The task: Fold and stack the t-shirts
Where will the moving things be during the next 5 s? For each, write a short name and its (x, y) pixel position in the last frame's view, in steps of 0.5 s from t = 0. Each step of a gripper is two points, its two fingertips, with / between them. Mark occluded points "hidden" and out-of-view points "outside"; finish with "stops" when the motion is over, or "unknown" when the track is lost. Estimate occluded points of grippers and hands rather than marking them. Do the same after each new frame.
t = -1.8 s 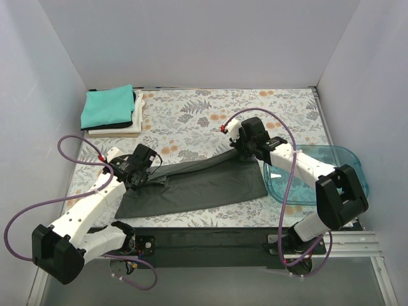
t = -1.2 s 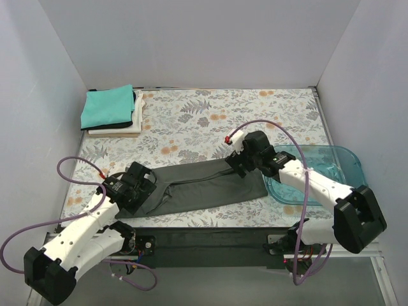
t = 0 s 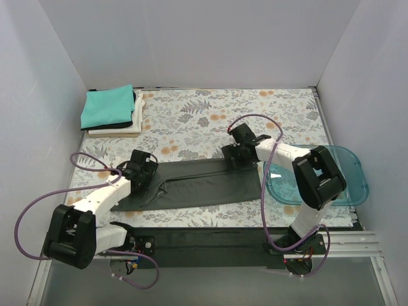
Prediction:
dark grey t-shirt: (188, 184) (182, 187) (185, 179) (201, 172) (205, 156) stops
robot's left gripper: (144, 189)/(154, 169) (138, 194)/(148, 174) (142, 183)/(155, 165) (183, 142)/(199, 129) (199, 117)/(215, 107) (197, 117)/(212, 105) (199, 108)/(217, 99) (187, 135)/(208, 126) (176, 200)/(196, 191) (171, 215)/(186, 208) (187, 212)/(188, 211)
robot's right gripper: (231, 169)/(249, 163) (227, 165)/(245, 158) (216, 177)/(231, 169) (216, 205)/(230, 195) (204, 211)/(218, 199) (196, 217)/(206, 202) (208, 197)/(224, 184) (222, 192)/(241, 183) (226, 199)/(242, 192) (230, 211)/(239, 206) (231, 207)/(233, 206)

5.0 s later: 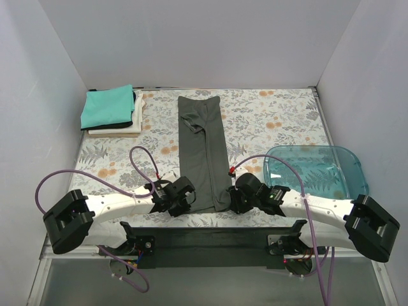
dark grey t-shirt: (204, 156) (203, 152) (203, 147) (203, 138) (203, 134) (203, 133) (203, 133) (203, 133) (203, 133) (203, 135) (204, 150)
robot's left gripper: (185, 212)/(189, 211) (188, 207)/(189, 207) (191, 177)/(192, 176) (190, 147)/(191, 146) (184, 133)/(185, 132) (178, 136)/(190, 128) (172, 148)/(188, 136) (174, 169)/(189, 158) (179, 169)/(187, 163) (184, 165)/(185, 164) (185, 190)/(187, 190)
robot's right gripper: (231, 208)/(235, 206) (231, 202)/(231, 202) (225, 177)/(225, 177) (223, 145)/(223, 145) (218, 131)/(218, 131) (218, 129)/(223, 127) (217, 140)/(232, 135) (224, 165)/(236, 161) (224, 164)/(230, 162) (226, 164)/(226, 164) (235, 184)/(235, 184)

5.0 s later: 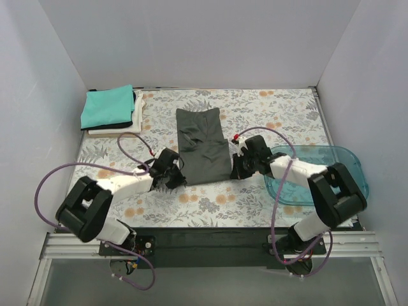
dark grey t-shirt: (203, 148) (208, 170) (207, 161) (206, 152) (204, 147) (204, 141) (206, 140) (207, 140) (207, 140) (209, 140) (206, 137)
robot's left gripper: (184, 182)/(185, 181) (191, 200)/(192, 200) (187, 178)/(188, 178) (178, 148)/(179, 147) (179, 131)/(180, 130) (180, 125)/(182, 124) (173, 126)/(189, 118) (176, 138)/(193, 130) (181, 139)/(196, 134) (192, 138)/(196, 137) (185, 133)/(187, 133)
robot's right gripper: (231, 176)/(231, 176) (234, 201)/(234, 201) (231, 174)/(231, 174) (232, 145)/(232, 145) (231, 131)/(231, 131) (229, 121)/(229, 121) (227, 118)/(241, 117) (228, 137)/(243, 134) (232, 148)/(248, 145) (236, 150)/(253, 147) (240, 152)/(257, 148)

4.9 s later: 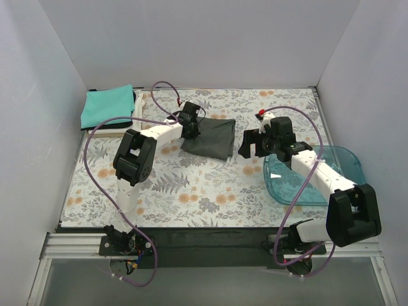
dark grey t-shirt: (209, 138) (187, 131) (161, 119) (144, 104) (134, 93) (119, 94) (114, 101) (110, 105) stops
robot's left gripper: (192, 135)/(193, 135) (165, 128)/(167, 128) (143, 105)/(145, 105) (134, 88)/(135, 88) (125, 72)/(127, 72) (107, 79)/(109, 79) (94, 89)/(96, 89) (90, 99)/(92, 99) (77, 100)/(94, 97) (103, 77)/(125, 70) (173, 148)/(193, 141)
robot's right gripper: (239, 151)/(256, 147) (243, 157)/(261, 153) (248, 154)/(267, 150) (249, 153)/(269, 149) (249, 153)/(269, 149) (248, 153)/(268, 149) (248, 152)/(268, 149) (249, 152)/(269, 148) (250, 152)/(269, 149) (251, 153)/(271, 150) (252, 159)/(272, 156)

